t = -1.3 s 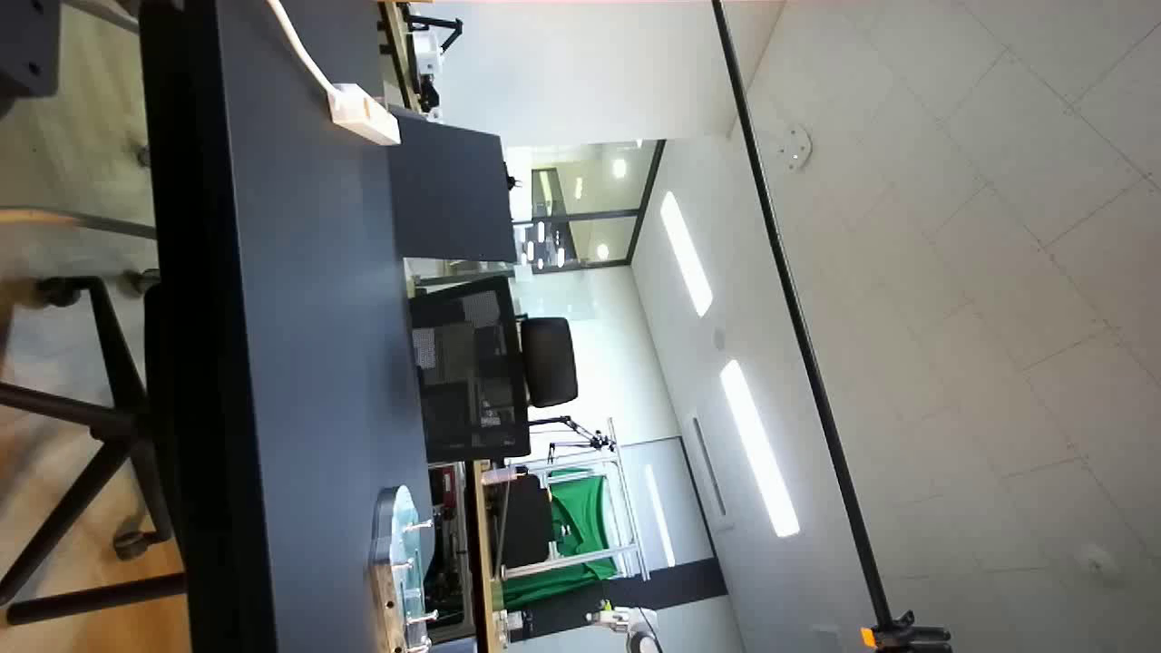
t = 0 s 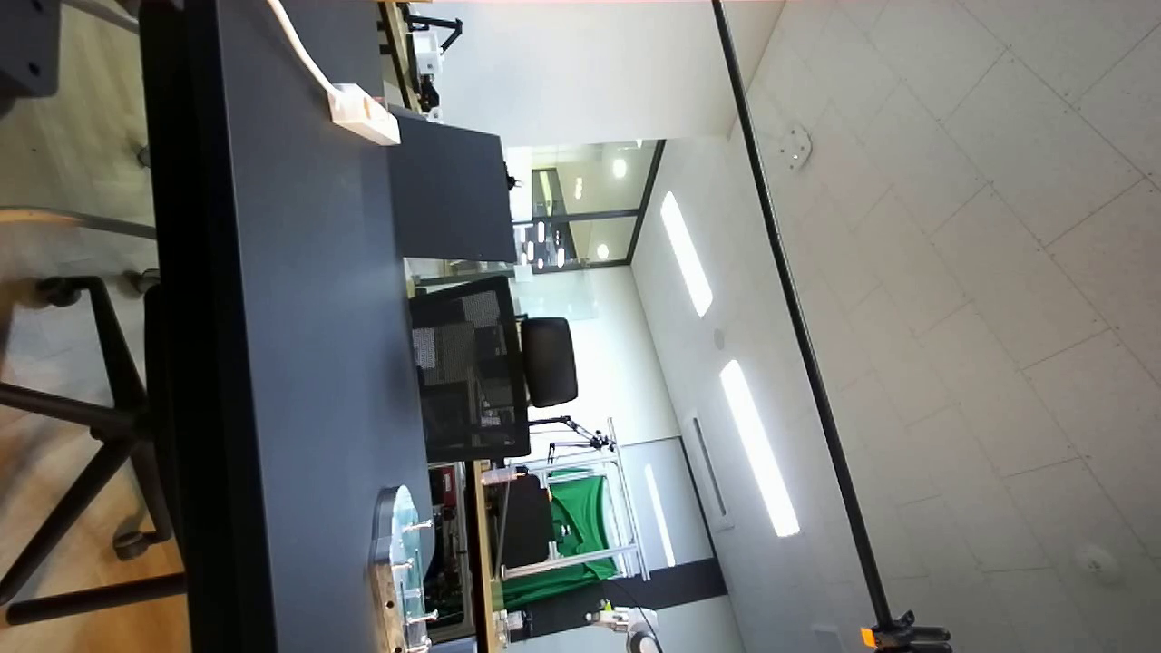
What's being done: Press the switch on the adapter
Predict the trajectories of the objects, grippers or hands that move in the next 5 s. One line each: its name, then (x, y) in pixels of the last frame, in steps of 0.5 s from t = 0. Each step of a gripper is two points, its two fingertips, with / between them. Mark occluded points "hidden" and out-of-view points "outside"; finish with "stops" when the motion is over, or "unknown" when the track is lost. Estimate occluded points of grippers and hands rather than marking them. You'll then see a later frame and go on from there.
robot gripper: outside (515, 24)/(493, 0) (473, 87)/(453, 16) (461, 103)/(443, 23) (461, 103)/(443, 24) (461, 113)/(442, 37) (454, 119)/(436, 54) (431, 108)/(419, 74) (417, 96)/(415, 91) (399, 95)/(397, 91) (390, 99)/(389, 96)

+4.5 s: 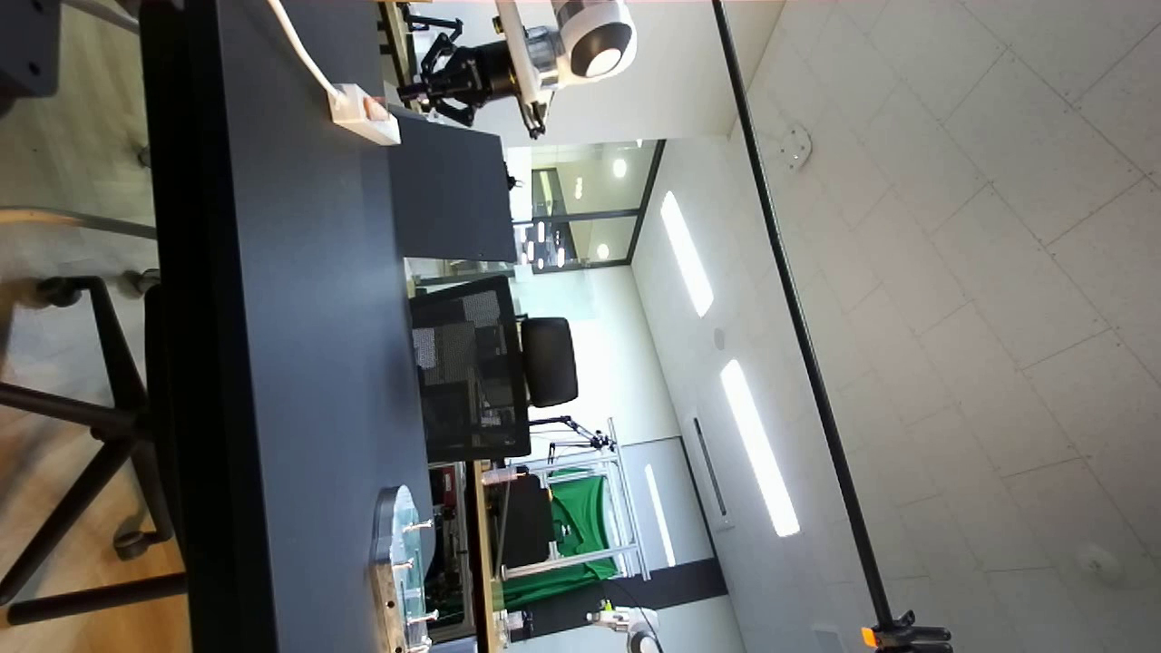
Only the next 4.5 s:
robot gripper: (399, 94)/(397, 91) (391, 99)/(389, 95) (383, 103)/(381, 100) (373, 105)/(371, 102) (367, 107)/(365, 103) (365, 108)/(363, 105) (365, 111)/(363, 107) (365, 117)/(364, 113) (367, 125)/(366, 120) (368, 133)/(368, 127)

